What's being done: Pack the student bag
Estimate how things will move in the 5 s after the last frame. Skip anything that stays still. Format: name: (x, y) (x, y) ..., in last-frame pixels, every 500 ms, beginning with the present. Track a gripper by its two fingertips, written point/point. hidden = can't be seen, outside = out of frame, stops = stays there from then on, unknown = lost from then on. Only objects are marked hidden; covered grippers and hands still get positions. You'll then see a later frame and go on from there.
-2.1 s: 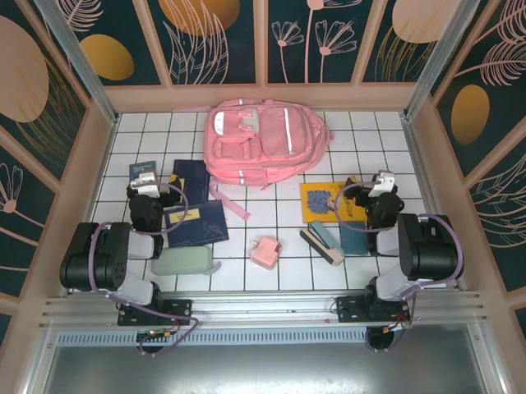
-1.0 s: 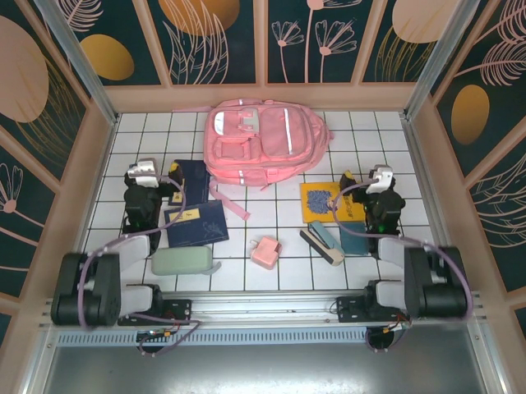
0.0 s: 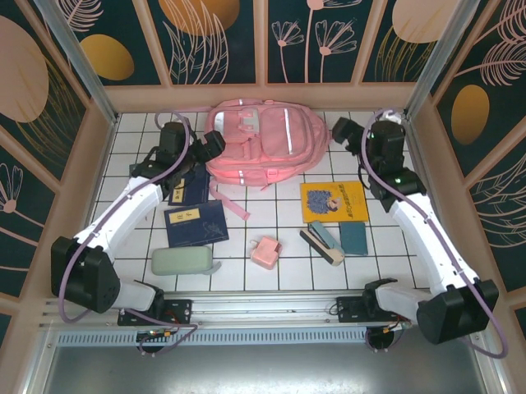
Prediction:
pink backpack: (265, 143) (266, 143) (269, 142) (268, 142) (269, 141) (270, 139) (269, 139) (266, 139) (268, 141) (270, 142) (277, 143)
yellow picture book: (334, 202) (334, 202) (334, 202) (334, 202) (334, 202) (334, 202) (341, 201) (353, 200) (375, 199) stops
robot's left gripper: (193, 152)/(218, 139) (235, 169)/(249, 154) (238, 171)/(250, 155) (242, 183)/(253, 167) (249, 173)/(256, 164) (257, 163)/(258, 162) (246, 161)/(247, 161) (243, 157)/(243, 157) (249, 160)/(249, 159) (247, 162)/(247, 162) (251, 151)/(252, 151)
robot's right gripper: (342, 122)/(369, 136) (327, 145)/(347, 158) (322, 155)/(340, 168) (321, 162)/(338, 175) (325, 158)/(342, 172) (321, 154)/(338, 164) (284, 194)/(301, 198) (292, 196)/(307, 201) (328, 172)/(342, 183) (320, 133)/(332, 141) (332, 156)/(333, 157)

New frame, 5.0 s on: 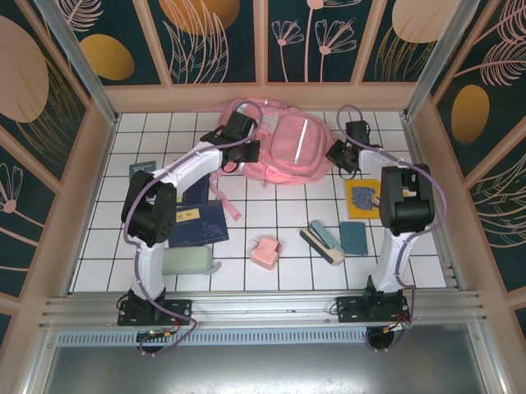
pink backpack: (277, 143) (274, 148) (274, 149) (270, 149) (270, 149) (269, 149) (268, 149) (268, 148) (267, 145) (266, 142) (266, 140)
robot's left gripper: (251, 151)/(252, 151) (233, 157)/(246, 156) (231, 168)/(244, 165) (207, 172)/(219, 165) (210, 177)/(221, 171) (210, 176)/(221, 170) (210, 176)/(221, 170) (210, 177)/(221, 172) (212, 178)/(223, 173) (231, 169)/(243, 168) (226, 167)/(238, 166)
robot's right gripper: (332, 157)/(333, 157) (316, 170)/(326, 178) (290, 166)/(304, 168) (262, 181)/(276, 175) (265, 170)/(265, 170) (268, 176)/(275, 172) (261, 187)/(271, 180) (266, 181)/(267, 181) (263, 165)/(264, 165) (261, 159)/(262, 159) (265, 150)/(266, 150)

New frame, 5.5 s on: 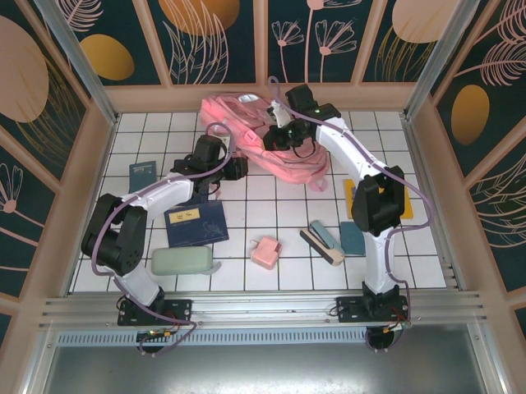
robot's left gripper: (233, 165)/(245, 164) (239, 157)/(239, 157) (252, 171)/(253, 171) (279, 181)/(279, 181) (257, 166)/(267, 168) (222, 153)/(238, 154) (235, 153)/(246, 156) (232, 151)/(244, 153) (236, 143)/(244, 145) (237, 143)/(240, 144) (239, 149)/(239, 149)
robot's right gripper: (264, 147)/(265, 147) (263, 149)/(263, 149) (258, 148)/(259, 148) (259, 144)/(259, 144) (261, 143)/(262, 143) (267, 141)/(267, 142) (264, 138)/(264, 138) (264, 136)/(264, 136) stops

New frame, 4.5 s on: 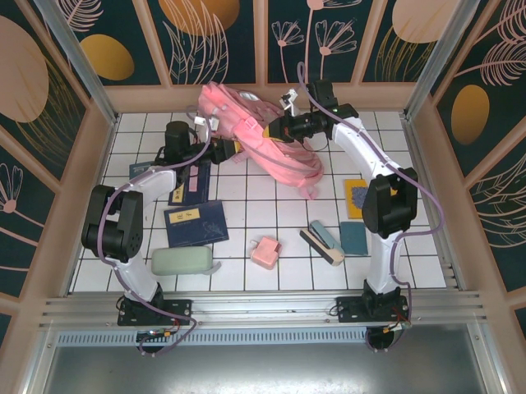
robot's left gripper: (237, 143)/(240, 144) (238, 148)/(239, 149) (241, 154)/(241, 154) (250, 168)/(250, 169) (219, 145)/(231, 146) (233, 152)/(241, 151) (236, 147)/(240, 144) (238, 143)/(239, 139) (238, 145)/(238, 142) stops

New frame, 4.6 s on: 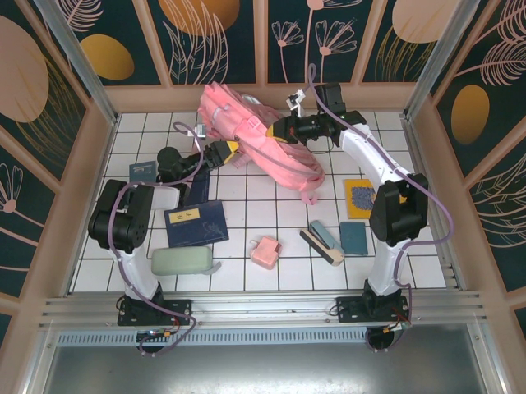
pink backpack: (261, 136) (261, 137) (262, 139) (262, 143) (260, 145) (259, 148) (258, 150) (257, 152) (261, 154) (260, 153) (256, 149)
robot's left gripper: (238, 147)/(238, 143) (238, 146)/(239, 144) (244, 151)/(244, 150) (255, 162)/(255, 162) (274, 177)/(275, 177) (295, 191)/(300, 189) (259, 177)/(277, 177) (236, 198)/(260, 188) (264, 158)/(289, 164) (277, 167)/(295, 178) (276, 166)/(289, 174)
robot's right gripper: (268, 134)/(268, 134) (268, 134)/(269, 134) (269, 136)/(269, 136) (267, 139)/(267, 139) (262, 142)/(262, 143) (258, 148)/(258, 148) (272, 148)/(278, 149) (295, 194)/(300, 194) (326, 178)/(331, 180) (337, 185)/(342, 187) (332, 186)/(337, 188)

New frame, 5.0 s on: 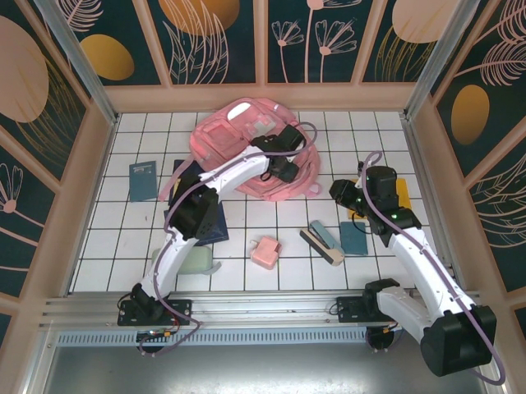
pink backpack: (256, 149) (256, 149) (256, 149) (256, 149) (256, 149) (256, 149) (258, 147) (261, 144) (264, 140) stops
robot's left gripper: (277, 167)/(288, 174) (275, 155)/(291, 163) (274, 159)/(290, 167) (271, 162)/(287, 171) (272, 165)/(283, 171) (280, 168)/(280, 168) (282, 149)/(282, 149) (283, 137)/(284, 137) (279, 123)/(279, 123) stops
robot's right gripper: (332, 186)/(337, 188) (329, 187)/(334, 189) (328, 188)/(333, 190) (328, 189)/(332, 192) (327, 190)/(332, 193) (326, 191)/(330, 193) (295, 195)/(301, 195) (289, 184)/(295, 184) (307, 172)/(313, 173) (319, 160)/(330, 170) (322, 161)/(329, 170)

